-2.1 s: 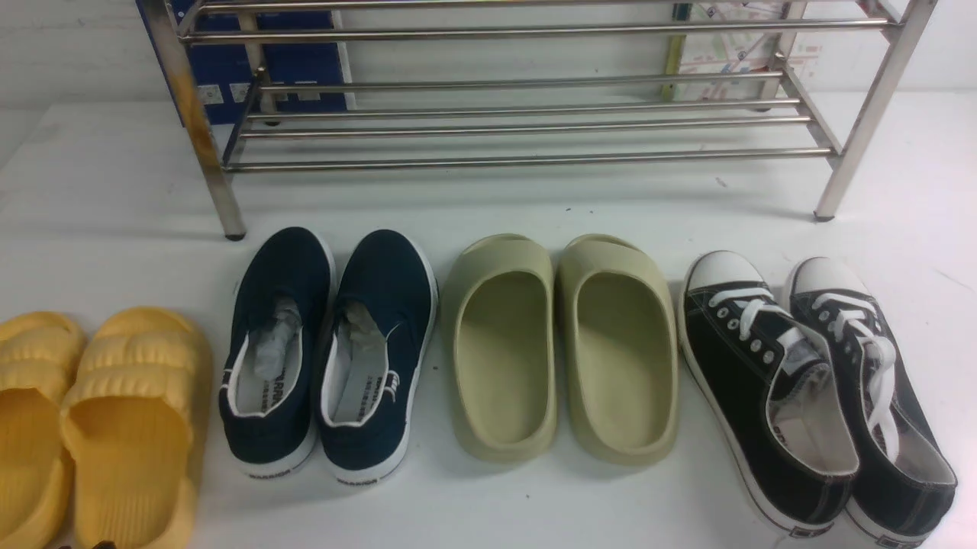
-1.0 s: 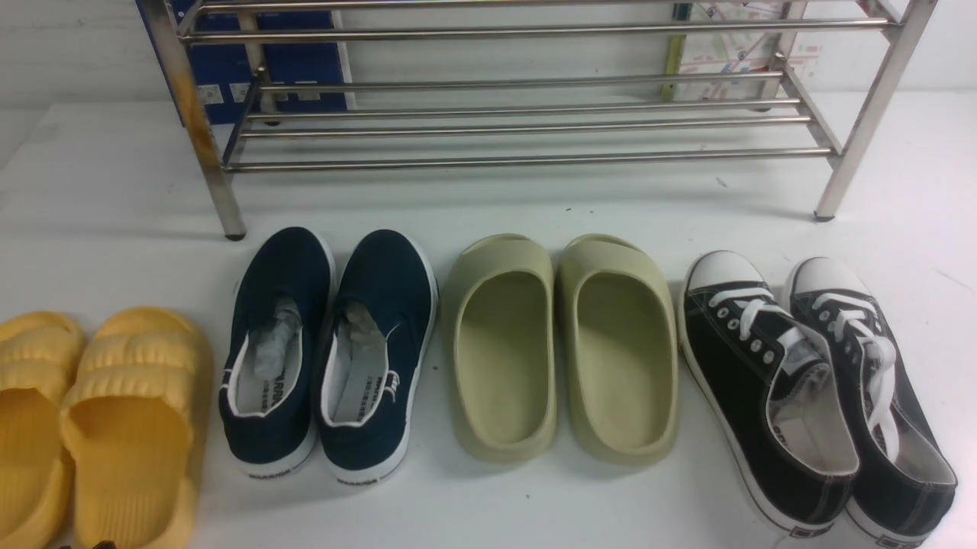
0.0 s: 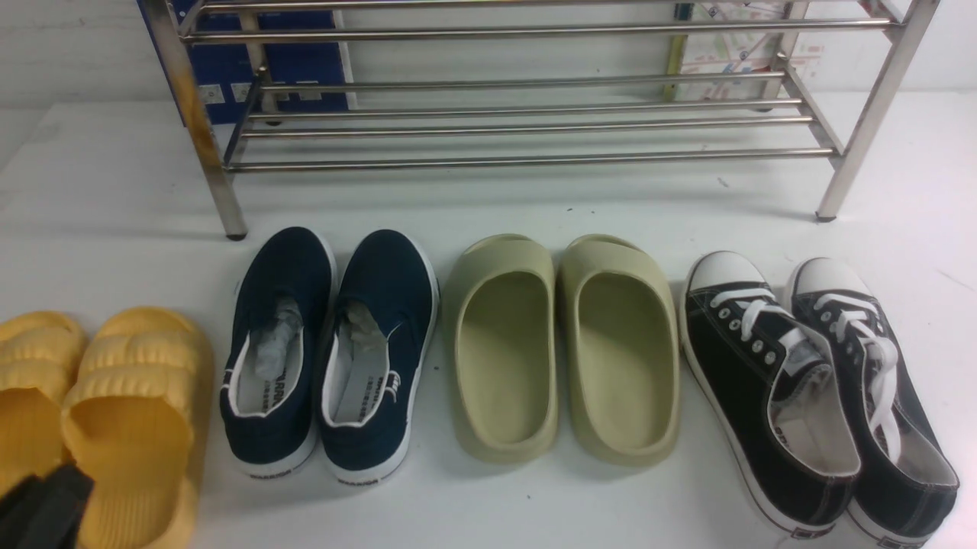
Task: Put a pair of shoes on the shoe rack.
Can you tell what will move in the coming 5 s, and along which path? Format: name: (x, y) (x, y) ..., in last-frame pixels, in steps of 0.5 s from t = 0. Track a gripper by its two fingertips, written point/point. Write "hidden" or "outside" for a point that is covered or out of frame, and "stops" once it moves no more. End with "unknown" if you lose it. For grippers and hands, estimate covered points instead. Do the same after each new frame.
navy slip-on shoe: (276, 352) (276, 352) (276, 352) (276, 352) (276, 352) (276, 352) (273, 325) (268, 280) (271, 235) (301, 191) (319, 161)
robot's left gripper: (36, 498)/(70, 489) outside outside (199, 344)/(247, 327) (250, 344)/(307, 331) (272, 363)/(315, 353) (295, 378)/(320, 371) (288, 343)/(289, 343) (289, 231)/(290, 230) (327, 201)/(328, 200) (341, 171)/(343, 171)

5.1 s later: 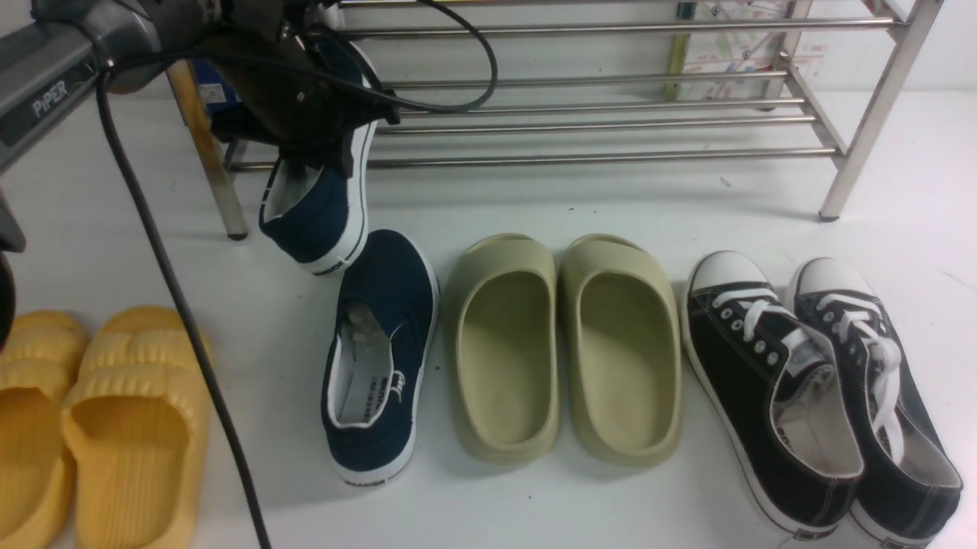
navy slip-on shoe: (322, 156) (327, 136) (332, 125) (336, 128) (342, 127) (350, 121) (357, 114) (357, 120) (356, 120) (356, 120) hidden
navy slip-on shoe: (377, 357) (377, 357) (377, 357) (377, 357) (377, 357) (377, 357) (377, 357) (377, 357) (377, 357) (383, 348) (423, 285)
robot's left gripper: (342, 166)/(343, 166) (332, 125)/(333, 125) (353, 137)/(355, 137) (321, 127)/(372, 129) (245, 140)/(261, 140) (271, 193)/(271, 193) (306, 160)/(306, 160) (251, 154)/(273, 151) (297, 361)/(341, 354) (330, 406)/(350, 403) (409, 286)/(410, 286)

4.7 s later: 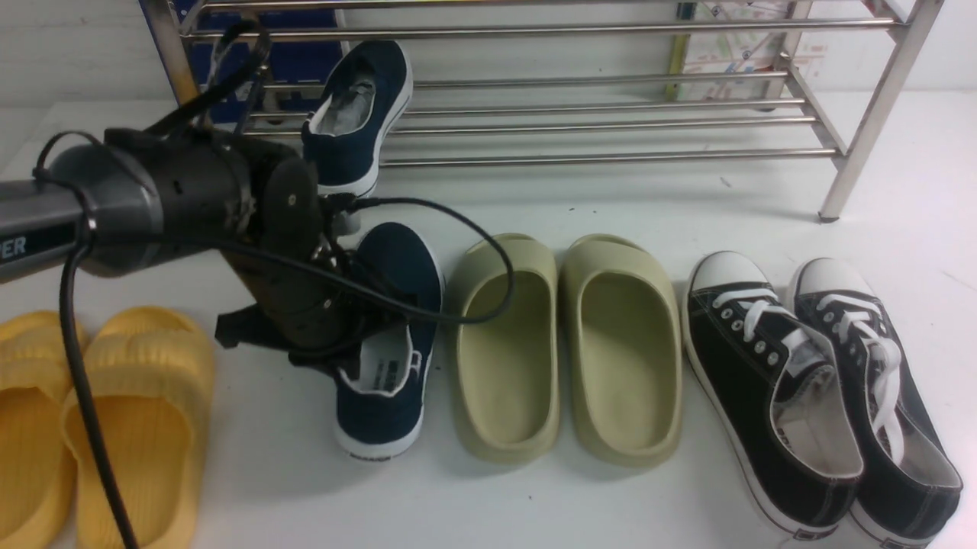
navy slip-on shoe: (356, 120) hidden hidden hidden (377, 116) stops
navy slip-on shoe: (388, 342) (447, 248) (493, 210) (565, 176) (475, 167) (437, 156) (463, 130) (463, 131) (461, 139) stops
olive green slipper: (505, 348) (504, 330) stops
robot's left gripper: (350, 373)/(350, 373) (420, 228)/(421, 227) (452, 222)/(453, 222) (519, 198)/(520, 198) (424, 191)/(425, 191) (400, 174)/(401, 174) (433, 156)/(434, 156) (433, 161)/(435, 160) (426, 145)/(439, 140) (418, 136)/(448, 125) (431, 200)/(431, 200)

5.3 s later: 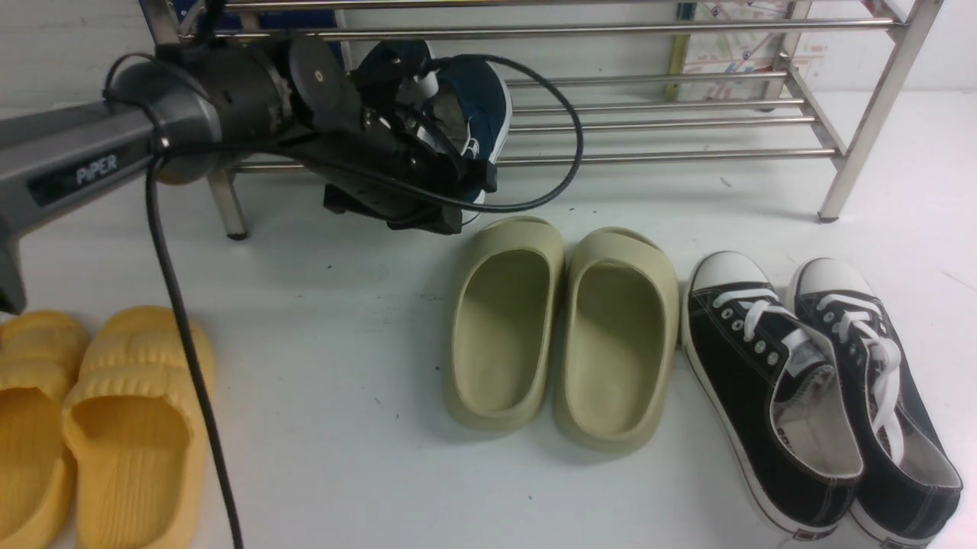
robot's left gripper: (457, 224)/(457, 224) (464, 189)/(465, 189) (465, 189)/(465, 189) (426, 178)/(467, 174) (181, 98)/(181, 98) (121, 511)/(121, 511) (84, 498)/(84, 498) (70, 533)/(70, 533) outside stops

